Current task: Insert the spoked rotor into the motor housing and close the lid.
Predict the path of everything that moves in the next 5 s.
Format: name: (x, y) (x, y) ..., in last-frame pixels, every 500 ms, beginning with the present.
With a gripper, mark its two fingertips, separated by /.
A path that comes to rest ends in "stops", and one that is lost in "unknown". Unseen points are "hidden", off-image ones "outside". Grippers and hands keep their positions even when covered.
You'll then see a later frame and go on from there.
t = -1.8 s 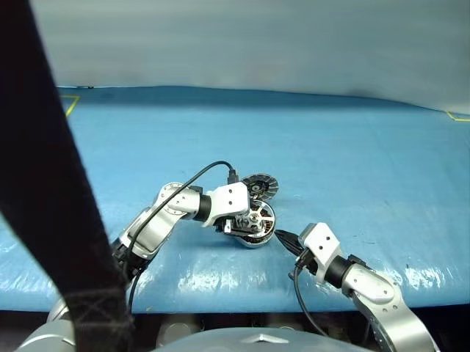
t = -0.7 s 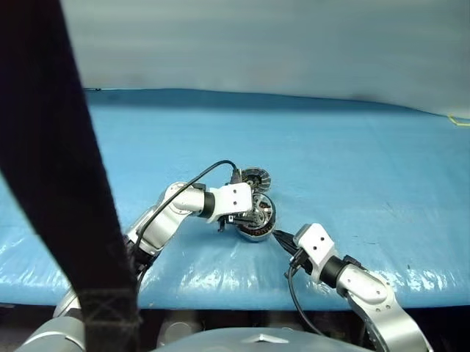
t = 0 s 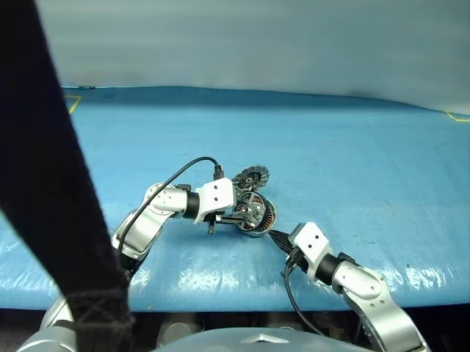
round silver hinged lid: (250, 180) (250, 179) (249, 179) (248, 178) (246, 179) (243, 180) (244, 180) (245, 181) (249, 181) (252, 185) (257, 200)
left gripper: (248, 221)/(248, 198) (245, 223)/(244, 198) (242, 226)/(240, 199) (236, 226)/(229, 200) (235, 228)/(225, 203) (229, 217)/(218, 197) (217, 194)/(206, 179) (205, 170)/(194, 162) (227, 163)/(225, 161) (263, 173)/(261, 170) (276, 200)/(275, 196)
right gripper: (267, 232)/(269, 230) (267, 228)/(269, 226) (266, 223)/(268, 221) (260, 213)/(263, 211) (255, 208)/(258, 206) (249, 208)/(252, 205) (246, 211)/(249, 209) (243, 215)/(246, 212) (246, 222)/(249, 220) (265, 226)/(267, 224) (273, 236)/(276, 234)

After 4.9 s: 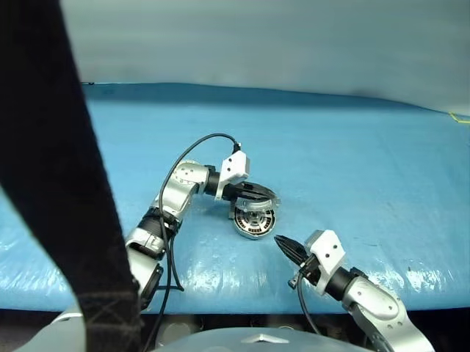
round silver hinged lid: (257, 199) (256, 203) (255, 207) (256, 210) (256, 211) (256, 213) stops
left gripper: (277, 198)/(275, 194) (273, 207)/(271, 204) (269, 217)/(268, 214) (256, 221)/(255, 219) (229, 223)/(227, 220) (219, 228)/(217, 225) (214, 228)/(211, 225) (216, 226)/(214, 223) (222, 225)/(220, 222) (225, 224)/(223, 221) (232, 220)/(230, 217)
right gripper: (274, 238)/(276, 235) (272, 231)/(274, 228) (269, 223)/(271, 221) (264, 217)/(267, 215) (246, 213)/(261, 194) (245, 219)/(259, 196) (242, 219)/(254, 199) stops

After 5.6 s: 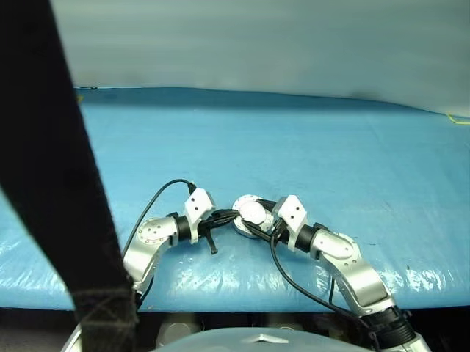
round silver motor housing: (253, 218) (255, 218) (255, 219) (253, 219) (253, 219) (252, 219) (251, 218) (246, 213) (239, 204) (238, 197) (235, 187)
round silver hinged lid: (253, 214) (255, 214) (255, 214) (253, 214) (253, 215) (252, 215) (250, 214) (245, 209) (239, 199) (237, 193) (234, 183)
left gripper: (240, 214)/(239, 211) (241, 212)/(239, 209) (242, 209)/(239, 206) (239, 208)/(237, 205) (240, 206)/(238, 203) (239, 207)/(237, 204) (236, 208)/(234, 205) (231, 207)/(228, 204) (215, 202)/(212, 199) (198, 192)/(195, 190) (195, 185)/(191, 186)
right gripper: (242, 220)/(256, 200) (243, 220)/(257, 201) (239, 221)/(258, 199) (243, 201)/(267, 184) (288, 209)/(292, 216) (258, 221)/(263, 227) (250, 224)/(255, 230) (250, 221)/(254, 228) (244, 211)/(248, 219) (243, 205)/(246, 213) (241, 196)/(244, 205)

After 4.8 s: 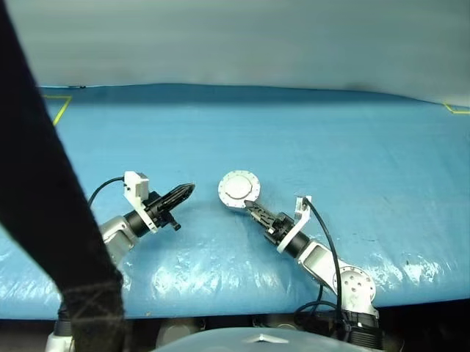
round silver motor housing: (239, 193) (227, 179) (221, 177) (216, 179) (214, 179) (218, 176) (201, 167) (163, 170) (160, 177) (168, 177) (168, 176)
round silver hinged lid: (239, 188) (227, 175) (221, 173) (216, 176) (214, 176) (218, 173) (201, 164) (163, 167) (160, 173) (167, 172) (167, 170)
left gripper: (195, 186)/(192, 184) (194, 184)/(191, 188) (198, 171)/(195, 181) (203, 170)/(200, 182) (221, 168)/(216, 182) (223, 165)/(218, 178) (204, 156)/(201, 168) (167, 158)/(166, 169) (165, 164)/(163, 175) (158, 163)/(159, 172) (170, 159)/(158, 157)
right gripper: (245, 200)/(248, 209) (235, 190)/(238, 199) (229, 188)/(233, 198) (224, 191)/(229, 200) (224, 191)/(228, 200) (226, 186)/(229, 195) (225, 182)/(230, 192) (224, 185)/(229, 196) (222, 192)/(227, 202) (220, 198)/(226, 207) (226, 193)/(235, 195)

